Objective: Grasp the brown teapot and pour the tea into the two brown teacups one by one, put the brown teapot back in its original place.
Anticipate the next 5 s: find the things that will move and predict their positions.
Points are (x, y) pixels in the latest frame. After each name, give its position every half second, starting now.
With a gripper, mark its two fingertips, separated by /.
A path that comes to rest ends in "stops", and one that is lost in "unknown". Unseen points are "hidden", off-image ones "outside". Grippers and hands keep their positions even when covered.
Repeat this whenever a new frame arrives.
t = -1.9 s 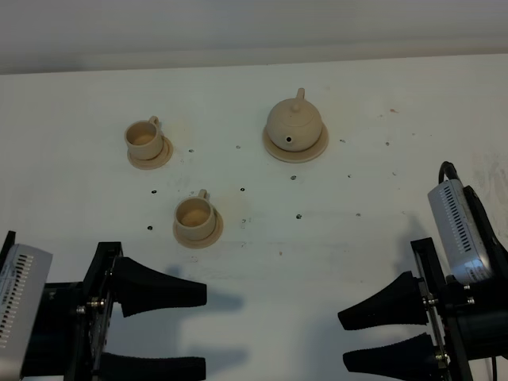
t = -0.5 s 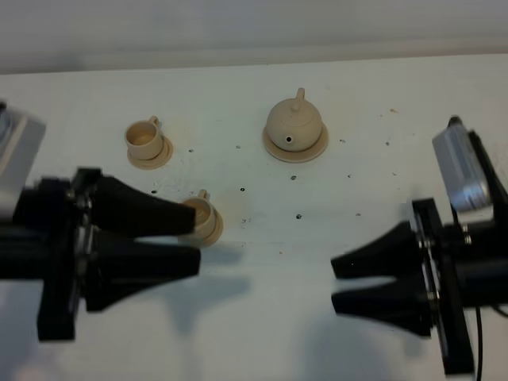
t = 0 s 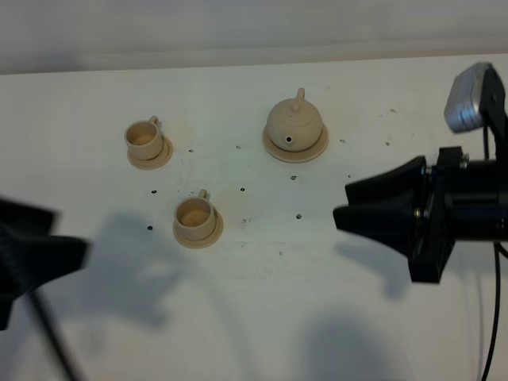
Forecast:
right gripper: (346, 193)/(334, 217) (368, 132)/(349, 151) (372, 91)/(362, 101) (369, 56)/(362, 61) (362, 35)/(355, 41) (349, 39)/(339, 47) (325, 60)/(309, 66) (300, 60)/(284, 63) (291, 63)/(281, 64) (305, 63)/(295, 66) (298, 78)/(287, 80)

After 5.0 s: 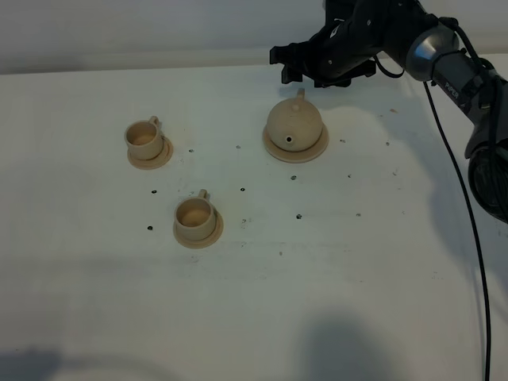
right gripper: (297, 79)/(286, 82) (306, 86)/(296, 87) (306, 89)/(296, 90) (306, 92)/(296, 93) (310, 91)/(300, 94) (315, 92)/(306, 94) (319, 91)/(309, 93) (323, 90)/(314, 92) (329, 90)/(320, 94) (335, 91)/(326, 97) (340, 93)/(332, 100)

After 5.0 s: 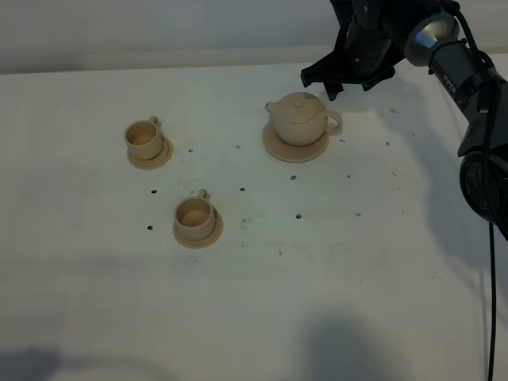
right gripper: (340, 92)/(332, 99) (342, 100)/(335, 107) (344, 105)/(337, 111) (363, 107)/(356, 116) (360, 110)/(349, 119) (357, 117)/(345, 127) (345, 127)/(334, 137) (342, 129)/(331, 139) (348, 128)/(338, 138) (350, 116)/(338, 127) (338, 122)/(325, 133)

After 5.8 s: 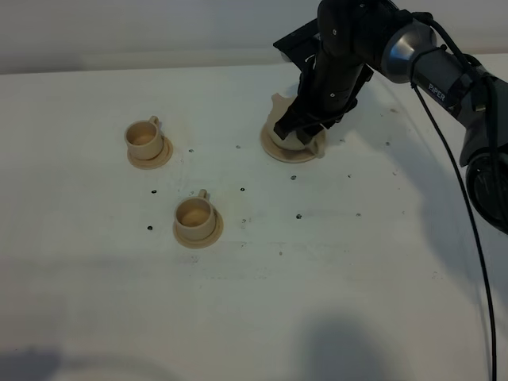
brown teapot: (294, 124) (294, 124) (294, 124) (295, 124) (295, 123) (295, 123) (295, 122) (292, 120) (287, 112) (259, 100) (205, 101)
right gripper: (319, 132)/(305, 143) (325, 133)/(311, 144) (323, 142)/(313, 150) (321, 143)/(314, 148) (323, 142)/(316, 147) (324, 140)/(317, 146) (324, 138)/(317, 143) (321, 130)/(314, 136) (315, 123)/(308, 128) (289, 113)/(282, 118) (238, 114)/(231, 119)

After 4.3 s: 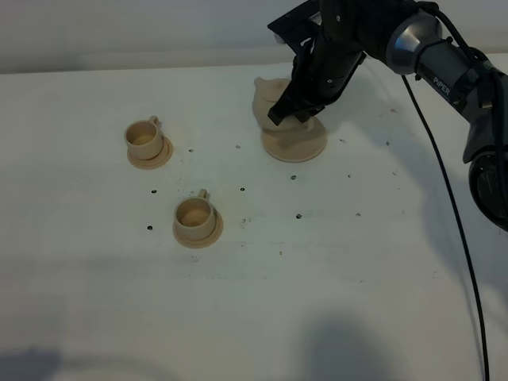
brown teapot: (281, 105) (221, 93) (183, 114) (185, 123) (183, 124) (183, 121) (181, 113) (175, 113) (175, 110) (175, 106) (173, 101)
right gripper: (310, 117)/(302, 121) (254, 108)/(247, 113) (216, 123)/(210, 129) (217, 128)/(214, 133) (215, 125)/(214, 131) (214, 118)/(214, 125) (210, 107)/(211, 114) (202, 104)/(205, 110) (202, 99)/(205, 105) (201, 94)/(204, 99) (197, 86)/(200, 92)

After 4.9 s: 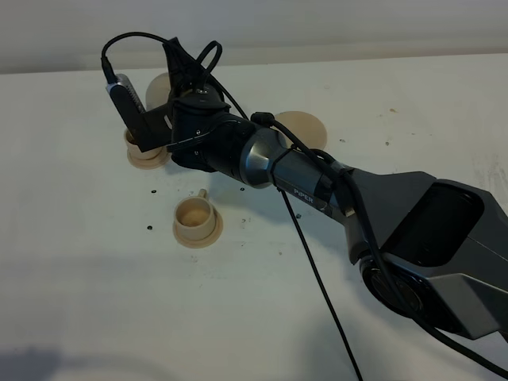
brown teapot: (173, 102) (173, 99) (173, 97) (172, 98) (175, 110) (178, 122) (179, 131) (181, 140) (183, 145) (188, 128) (198, 129)
right gripper: (198, 87)/(201, 93) (196, 83)/(199, 88) (194, 80)/(198, 85) (194, 81)/(198, 86) (201, 99)/(204, 105) (208, 117)/(209, 124) (212, 131)/(211, 137) (216, 144)/(212, 150) (220, 153)/(215, 159) (227, 139)/(221, 144) (240, 141)/(233, 146)

